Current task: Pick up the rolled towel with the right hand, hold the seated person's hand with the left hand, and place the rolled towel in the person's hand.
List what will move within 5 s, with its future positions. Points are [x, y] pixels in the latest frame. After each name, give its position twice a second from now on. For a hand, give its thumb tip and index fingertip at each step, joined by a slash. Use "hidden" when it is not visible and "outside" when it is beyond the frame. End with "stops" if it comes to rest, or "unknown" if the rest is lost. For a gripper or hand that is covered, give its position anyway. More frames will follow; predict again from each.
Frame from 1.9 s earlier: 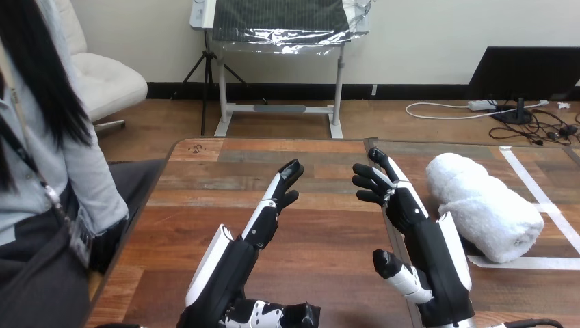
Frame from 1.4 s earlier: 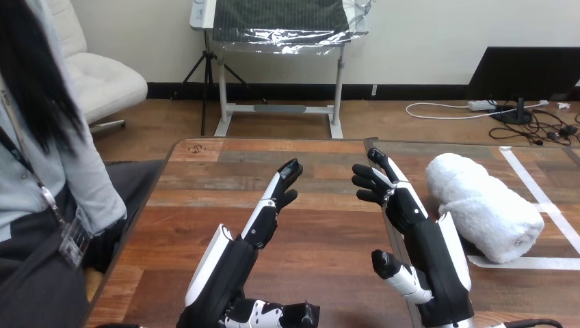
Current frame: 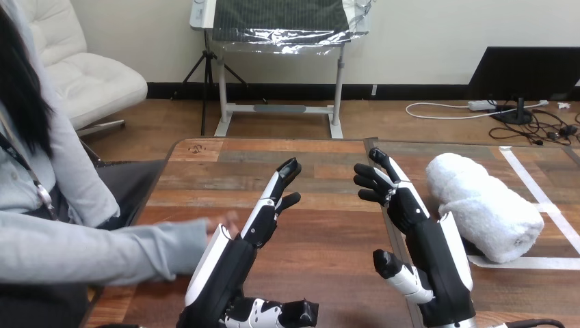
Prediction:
right robot hand: [377, 255]/[372, 150] [376, 252]/[372, 151] [390, 234]/[390, 141] [415, 193]/[431, 106] [434, 150]/[464, 71] [451, 115]/[492, 45] [460, 94]/[509, 36] [459, 92]/[512, 43] [457, 117]/[510, 74] [455, 142]/[508, 105] [452, 162]/[505, 130]

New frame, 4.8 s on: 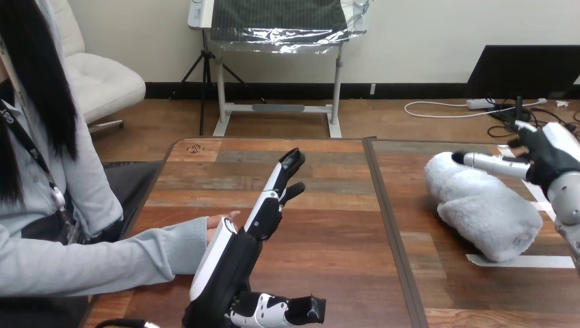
rolled white towel: [484, 207] [484, 207] [485, 207] [487, 208] [479, 209] [471, 211] [462, 212] [450, 215] [442, 217] [435, 217] [419, 211]
left robot hand: [324, 309]/[298, 150] [323, 313]/[300, 151] [320, 315]/[295, 151] [321, 323]/[297, 154] [321, 327]/[297, 157] [322, 327]/[299, 157] [324, 327]/[300, 158] [324, 327]/[300, 158] [323, 327]/[305, 163] stops
right robot hand: [454, 157]/[507, 124] [449, 169]/[502, 139] [447, 180]/[498, 150] [445, 195]/[498, 168] [438, 214]/[490, 183] [431, 216]/[483, 184] [424, 218]/[475, 186] [420, 223]/[466, 189] [420, 228]/[459, 191] [412, 226]/[453, 193] [397, 218]/[441, 190]

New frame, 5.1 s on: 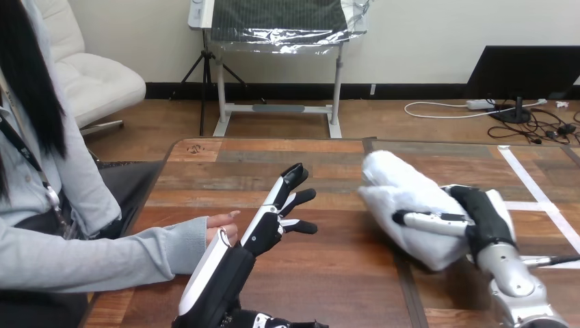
rolled white towel: [415, 209] [398, 199] [392, 186] [391, 178] [384, 183] [380, 184] [380, 181] [383, 178] [385, 175] [384, 170] [386, 164]
left robot hand: [326, 327]/[302, 164] [331, 327]/[305, 163] [326, 320]/[305, 168] [282, 288]/[263, 153] [238, 276]/[222, 151] [213, 263]/[206, 144] [200, 255]/[201, 144] [194, 264]/[202, 160] [189, 273]/[204, 176] [181, 286]/[200, 195] [177, 295]/[195, 209]
right robot hand: [393, 217]/[439, 189] [380, 206]/[425, 183] [375, 195]/[420, 172] [373, 189]/[418, 165] [368, 195]/[412, 169] [364, 198]/[409, 170] [364, 196]/[408, 167] [367, 193]/[412, 165] [371, 191]/[416, 164] [370, 187]/[416, 159] [373, 183]/[420, 153]

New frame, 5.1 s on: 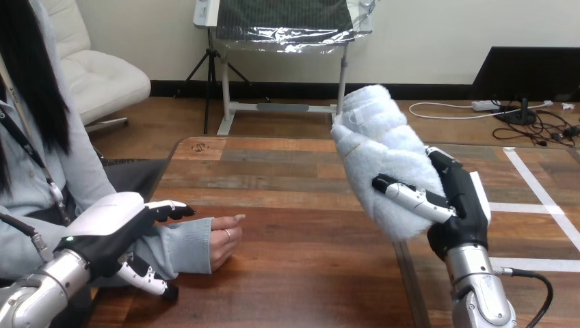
rolled white towel: [387, 163] [390, 162] [392, 162] [392, 163] [392, 163] [392, 163] [390, 164] [380, 170] [366, 183] [353, 198] [338, 213]
left robot hand: [176, 296]/[194, 212] [177, 294]/[193, 217] [176, 291]/[188, 221] [176, 287]/[184, 225] [177, 286]/[181, 229] [178, 286]/[179, 231] [180, 286]/[180, 231] [181, 287]/[182, 232] [183, 288]/[186, 232] [187, 288]/[192, 230] [195, 284]/[199, 224]
right robot hand: [373, 182]/[420, 151] [377, 184]/[424, 150] [379, 186]/[428, 150] [380, 188]/[429, 150] [380, 188]/[429, 150] [379, 188]/[428, 150] [376, 188]/[425, 151] [364, 193]/[413, 153] [351, 204]/[396, 165] [338, 216]/[379, 176] [324, 231]/[361, 188]
person's hand: [245, 217]/[241, 232] [247, 221]/[243, 235] [253, 228]/[247, 241] [260, 238]/[251, 250] [263, 241]/[253, 253] [264, 240]/[253, 254] [264, 243]/[254, 258] [264, 246]/[254, 260] [266, 249]/[256, 263] [270, 252]/[264, 265] [276, 247]/[282, 265]

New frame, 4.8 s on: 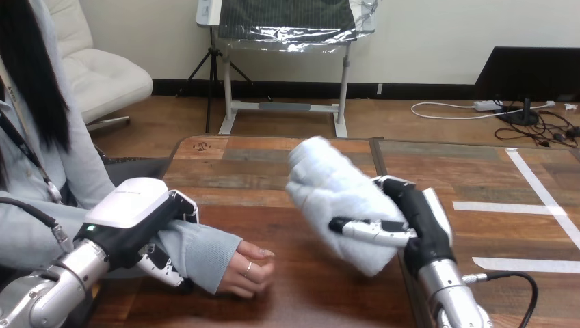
rolled white towel: [344, 206] [329, 225] [319, 232] [309, 236] [299, 244] [295, 253] [304, 262] [311, 269] [314, 276] [316, 277] [317, 268]
left robot hand: [191, 287]/[196, 227] [200, 278]/[205, 218] [206, 274]/[210, 214] [211, 271]/[214, 211] [213, 271]/[217, 211] [214, 273]/[218, 212] [212, 276]/[217, 213] [209, 280]/[214, 216] [208, 283]/[213, 220] [212, 283]/[216, 220] [216, 273]/[219, 210]
right robot hand: [330, 224]/[369, 182] [314, 243]/[348, 196] [306, 251]/[337, 201] [299, 258]/[327, 204] [290, 269]/[316, 210] [291, 279]/[310, 218] [293, 292]/[315, 227] [297, 304]/[322, 236] [303, 312]/[328, 243] [306, 313]/[329, 242] [307, 303]/[329, 231]
person's hand: [274, 255]/[273, 266] [280, 236]/[296, 264] [283, 224]/[306, 263] [285, 215]/[312, 261] [285, 213]/[314, 258] [277, 204]/[317, 254] [269, 187]/[316, 249] [267, 184]/[310, 245] [277, 206]/[305, 244] [283, 215]/[301, 242] [273, 204]/[299, 231]

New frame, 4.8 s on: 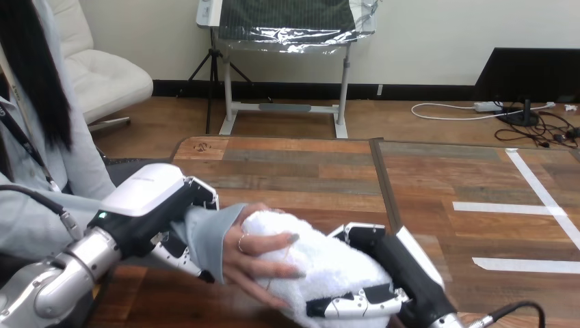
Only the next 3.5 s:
rolled white towel: [316, 272] [318, 263] [319, 258] [321, 259] [321, 255] [322, 255] [320, 258] [322, 263]
left robot hand: [213, 278]/[217, 216] [219, 266]/[223, 201] [222, 264]/[225, 198] [223, 265]/[230, 194] [233, 262]/[247, 178] [240, 261]/[251, 160] [244, 262]/[250, 153] [245, 264]/[249, 155]
right robot hand: [306, 308]/[328, 236] [309, 295]/[330, 223] [311, 291]/[331, 217] [312, 291]/[330, 217] [314, 281]/[333, 216] [320, 273]/[332, 222] [323, 273]/[335, 228] [324, 278]/[338, 236]
person's hand: [269, 208]/[298, 236] [278, 198]/[300, 223] [279, 193]/[300, 218] [278, 193]/[302, 216] [275, 182]/[309, 204] [275, 180]/[312, 201] [274, 183]/[313, 201] [276, 189]/[314, 205]

